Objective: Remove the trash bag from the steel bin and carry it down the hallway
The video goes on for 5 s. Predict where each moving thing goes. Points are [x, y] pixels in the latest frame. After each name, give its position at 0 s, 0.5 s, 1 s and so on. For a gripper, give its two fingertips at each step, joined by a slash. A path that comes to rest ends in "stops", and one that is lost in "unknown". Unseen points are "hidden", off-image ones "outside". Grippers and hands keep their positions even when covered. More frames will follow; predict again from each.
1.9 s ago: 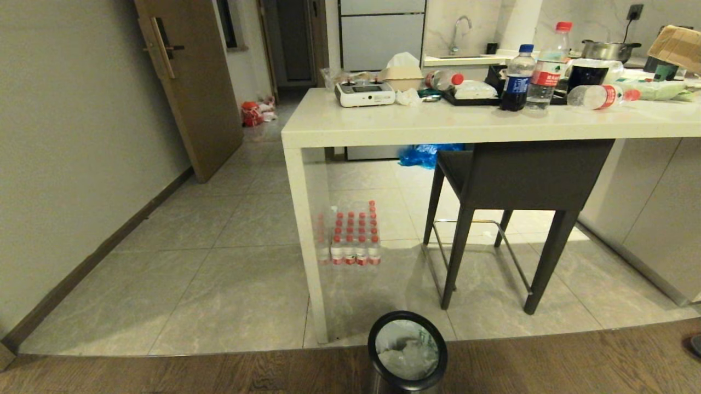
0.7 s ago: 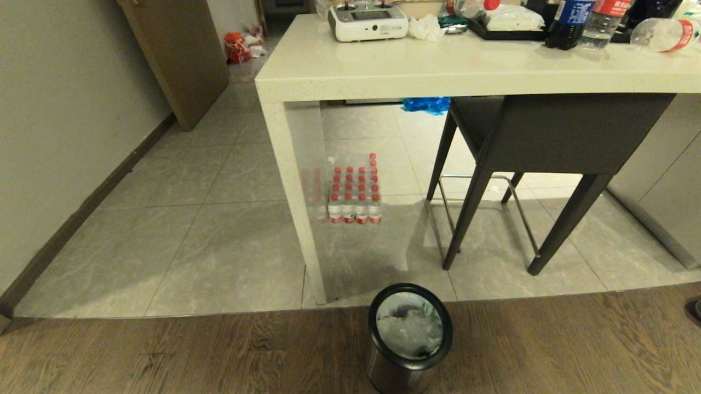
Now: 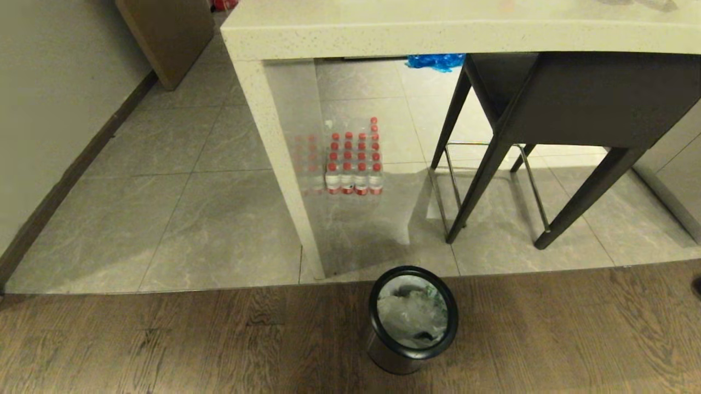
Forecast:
steel bin outer sleeve with black rim: [412, 320] [415, 307] [419, 297] [421, 294] [422, 293] [422, 293] [422, 293] [422, 292] [426, 280] [469, 257] [555, 245]
steel bin with black base: [410, 323] [413, 308] [416, 297] [417, 294] [417, 293] [417, 293] [417, 293] [417, 293] [417, 287] [441, 276] [473, 269]
white plastic trash bag: [412, 314] [414, 304] [418, 296] [420, 294] [421, 293] [421, 293] [421, 293] [421, 292] [424, 283] [454, 271] [493, 267]
robot's right gripper: outside outside outside outside [662, 258]/[663, 258] [513, 262]/[526, 262] [454, 276]/[487, 273] [446, 283]/[474, 278] [459, 264]/[469, 262] [505, 232]/[518, 229] [630, 230]/[647, 228]

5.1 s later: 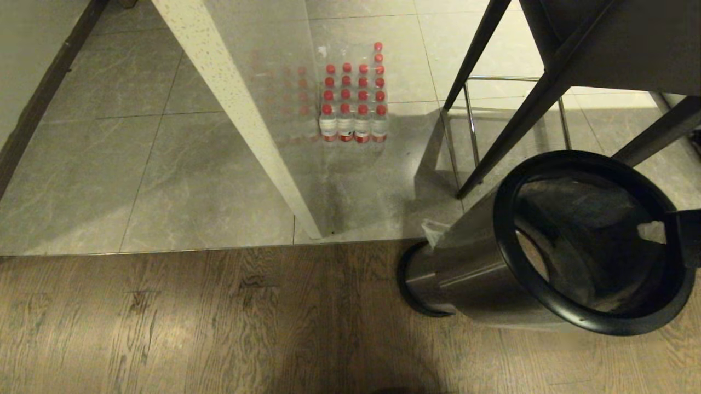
steel bin outer sleeve with black rim: [566, 243] [588, 212] [621, 224] [656, 233] [664, 248] [646, 250] [587, 233] [582, 236] stops
steel bin with black base: [478, 268] [500, 269] [494, 274] stops
white plastic trash bag: [498, 266] [521, 271] [510, 277] stops
robot's right gripper: [644, 231]/[662, 229] [662, 187]/[680, 187] outside outside outside outside [635, 233]/[646, 237] [634, 244]/[660, 253] [645, 245]/[680, 253] [579, 276]/[580, 276] [547, 329]/[566, 324]

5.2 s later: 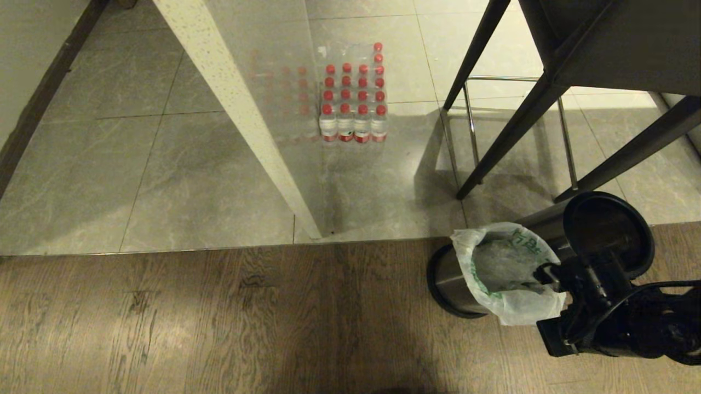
white plastic trash bag: [509, 273] [509, 273] [509, 272] [510, 271] [510, 267] [512, 273] [513, 275] [513, 275] [513, 270] [513, 263] [514, 257]
robot's right gripper: [538, 337]/[568, 329] [530, 334]/[573, 328] [514, 323]/[561, 321] [525, 319]/[541, 318] [536, 314]/[537, 314] [545, 290]/[546, 290] [554, 300]/[558, 300] [555, 347]/[591, 341] [523, 330]/[565, 323] [513, 306]/[557, 302] [520, 300]/[544, 297]

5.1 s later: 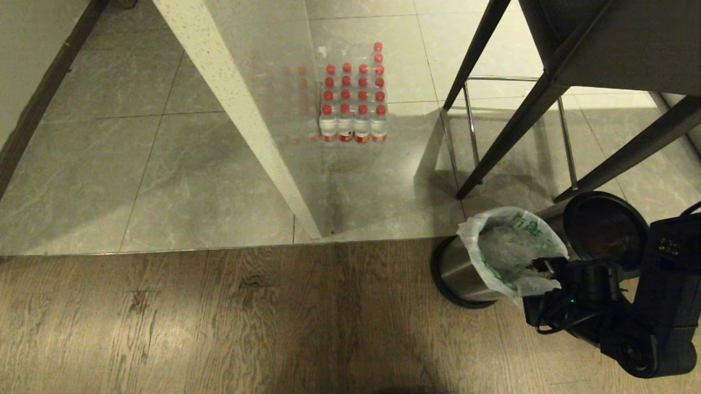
robot's right gripper: [522, 300]/[542, 298] [531, 299]/[533, 299] [538, 295]/[539, 294] [538, 270]/[539, 270] [522, 241]/[523, 241] [515, 241]/[516, 241] [511, 250]/[519, 249] [510, 253]/[544, 248] [476, 236]/[517, 239] [470, 241]/[498, 243] [485, 245]/[486, 245]

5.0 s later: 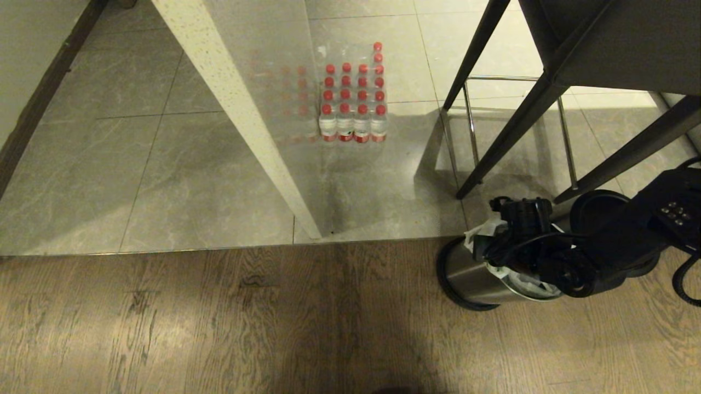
steel bin with black base: [503, 263] [505, 267] [508, 271] [505, 272] [505, 272] [505, 273] [505, 272] [502, 270] [492, 272] stops
white plastic trash bag: [517, 255] [520, 258] [522, 260] [517, 262] [515, 264] [515, 265] [516, 264] [515, 261] [499, 264] stops
robot's right gripper: [485, 245]/[486, 245] [489, 246]/[490, 246] [501, 260]/[503, 259] [493, 266]/[495, 266] [476, 274]/[503, 267] [473, 271]/[510, 262] [489, 270]/[491, 270] [493, 266]/[494, 266] [501, 263]/[502, 262] [502, 267]/[503, 266] [498, 281]/[529, 276]

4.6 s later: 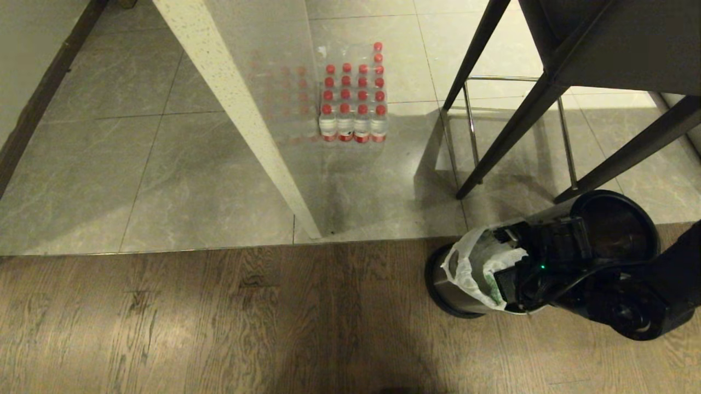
robot's right gripper: [501, 274]/[510, 270] [498, 281]/[533, 275] [502, 274]/[546, 267] [501, 272]/[548, 265] [487, 258]/[532, 259] [479, 259]/[523, 266] [473, 260]/[517, 267] [473, 262]/[517, 266] [477, 262]/[506, 264] [493, 259]/[494, 260] [528, 244]/[529, 244]

